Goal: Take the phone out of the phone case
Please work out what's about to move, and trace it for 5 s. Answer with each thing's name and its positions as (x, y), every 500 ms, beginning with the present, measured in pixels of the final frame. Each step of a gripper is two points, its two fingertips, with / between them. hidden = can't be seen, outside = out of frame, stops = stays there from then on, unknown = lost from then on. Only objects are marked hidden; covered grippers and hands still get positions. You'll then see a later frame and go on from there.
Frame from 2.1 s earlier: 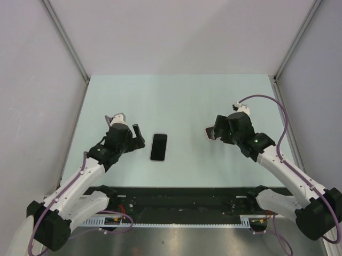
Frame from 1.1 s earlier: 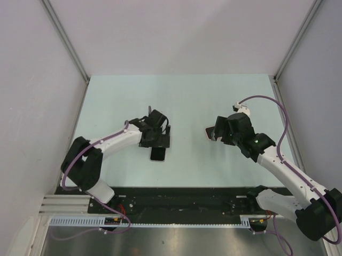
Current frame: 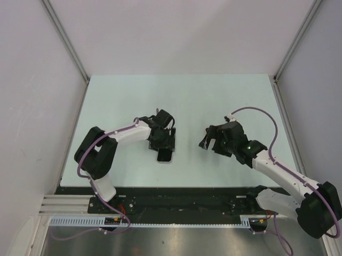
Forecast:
purple phone: (166, 149) (172, 147) (179, 146) (179, 144) (181, 140) (190, 127) (186, 127) (181, 129) (178, 129) (176, 125) (172, 117)
clear phone case: (166, 149) (172, 147) (179, 146) (179, 144) (181, 140) (190, 127) (186, 127) (181, 129) (178, 129) (176, 125) (172, 117)
robot's left gripper: (159, 150)/(173, 150) (171, 149)/(184, 145) (173, 149)/(185, 145) (173, 150)/(186, 146) (170, 138)/(184, 132) (167, 128)/(176, 125) (178, 131)/(179, 125) (180, 130)/(180, 125) (180, 124)/(180, 124) (180, 119)/(180, 119) (176, 114)/(176, 113)
robot's right gripper: (200, 144)/(215, 149) (186, 151)/(197, 158) (181, 150)/(188, 154) (179, 150)/(181, 151) (183, 145)/(184, 145) (193, 132)/(193, 132) (191, 131)/(191, 132) (182, 137)/(182, 137) (181, 135)/(181, 135) (199, 126)/(205, 132) (196, 130)/(202, 132)

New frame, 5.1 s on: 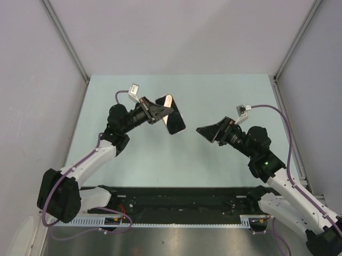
purple phone: (170, 115) (173, 112) (176, 111) (175, 110) (173, 108) (170, 103) (167, 96) (165, 90) (166, 87) (166, 89) (167, 91)
clear phone case: (170, 115) (173, 112) (176, 111) (175, 110) (173, 108) (170, 103) (167, 96) (165, 90) (166, 87) (166, 89) (167, 91)
robot's left gripper: (172, 109)/(173, 109) (178, 112)/(179, 112) (178, 105)/(178, 104) (178, 104)/(178, 104) (176, 102)/(176, 102) (172, 98)/(172, 97) (169, 91)/(169, 91) (168, 83)/(168, 83) (167, 79)/(167, 78) (166, 76)/(165, 76) (169, 83)/(169, 83)
robot's right gripper: (197, 128)/(204, 130) (186, 129)/(191, 130) (188, 124)/(189, 127) (187, 122)/(187, 122) (185, 119)/(185, 119) (184, 114)/(184, 114) (182, 107)/(182, 107) (182, 100)/(182, 100) (182, 96)/(182, 96) (181, 95)/(181, 95) (182, 102)/(181, 103)

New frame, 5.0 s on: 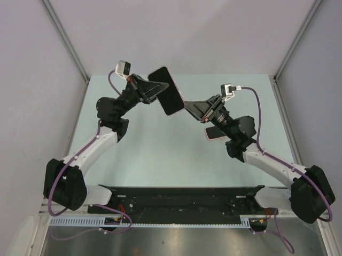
purple phone: (167, 91) (174, 98) (177, 104) (180, 111) (182, 119) (183, 127) (185, 130) stops
clear phone case: (167, 91) (174, 98) (177, 104) (180, 111) (182, 119) (184, 127) (186, 130) stops
robot's left gripper: (170, 84)/(169, 84) (178, 92)/(178, 92) (182, 99)/(182, 98) (189, 117)/(192, 114) (179, 118)/(186, 115) (164, 116)/(176, 113) (154, 129)/(168, 124) (155, 149)/(168, 144) (163, 135)/(175, 129) (171, 133)/(183, 128) (174, 130)/(185, 126)
robot's right gripper: (181, 103)/(181, 103) (175, 109)/(175, 109) (177, 114)/(177, 115) (181, 118)/(182, 118) (188, 121)/(189, 121) (185, 134)/(186, 134) (192, 142)/(193, 142) (190, 140)/(194, 139) (189, 139)/(190, 138) stops

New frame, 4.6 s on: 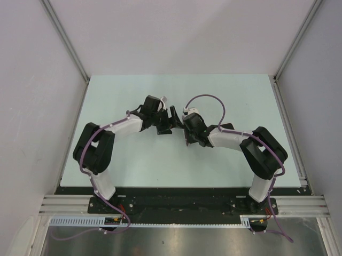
robot's left gripper: (172, 132)/(184, 127) (175, 131)/(185, 126) (174, 129)/(184, 126) (180, 127)/(184, 126) (180, 126)/(183, 125) (181, 126)/(185, 125) (179, 124)/(183, 123) (179, 123)/(180, 123) (176, 123)/(179, 123) (177, 124)/(179, 124) (179, 124)/(179, 124)

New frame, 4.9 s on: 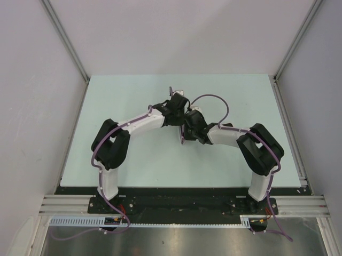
purple phone: (181, 130) (178, 136) (175, 143) (173, 148) stops
clear phone case: (183, 130) (188, 124) (194, 119) (198, 113) stops
phone in pink case: (220, 131) (220, 131) (220, 131) (220, 131) (220, 131) (220, 132) (221, 138) (222, 142) (222, 145) (214, 145) (202, 147)
robot's left gripper: (179, 124)/(179, 124) (178, 130)/(178, 130) (159, 149)/(159, 149) (157, 139)/(157, 139) (153, 137)/(168, 136) (155, 141)/(170, 140) (155, 140)/(170, 139) (156, 140)/(171, 139) (155, 140)/(171, 139) (163, 143)/(177, 139) (182, 142)/(194, 135)
robot's right gripper: (184, 135)/(185, 135) (188, 139)/(189, 139) (194, 127)/(195, 127) (193, 116)/(198, 117) (213, 99)/(228, 105) (209, 116)/(224, 120) (209, 133)/(226, 136) (218, 142)/(233, 151) (215, 141)/(230, 148) (206, 142)/(219, 146) (194, 147)/(206, 150)

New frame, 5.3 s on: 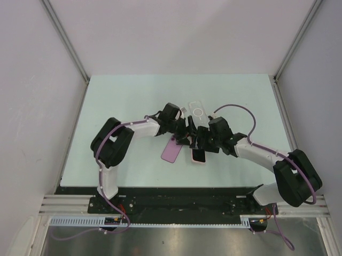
phone in pink case: (198, 148) (199, 142) (200, 135) (199, 130) (197, 126) (197, 119) (199, 115) (202, 119) (195, 107) (193, 107) (192, 106)
robot's left gripper: (192, 144)/(202, 138) (198, 142)/(199, 141) (201, 128)/(201, 127) (202, 125)/(202, 124) (199, 120)/(199, 119) (199, 110)/(199, 110) (201, 107)/(201, 108) (203, 110)/(203, 110) (193, 100)/(193, 99) (192, 99)/(192, 99) (189, 98)/(189, 97)
robot's right gripper: (191, 146)/(203, 149) (196, 139)/(210, 143) (210, 122)/(219, 128) (207, 114)/(207, 114) (203, 108)/(203, 108) (205, 97)/(204, 97) (208, 93)/(208, 93) (220, 110)/(219, 115) (212, 126)/(213, 129) (203, 120)/(203, 122) (200, 115)/(200, 117)

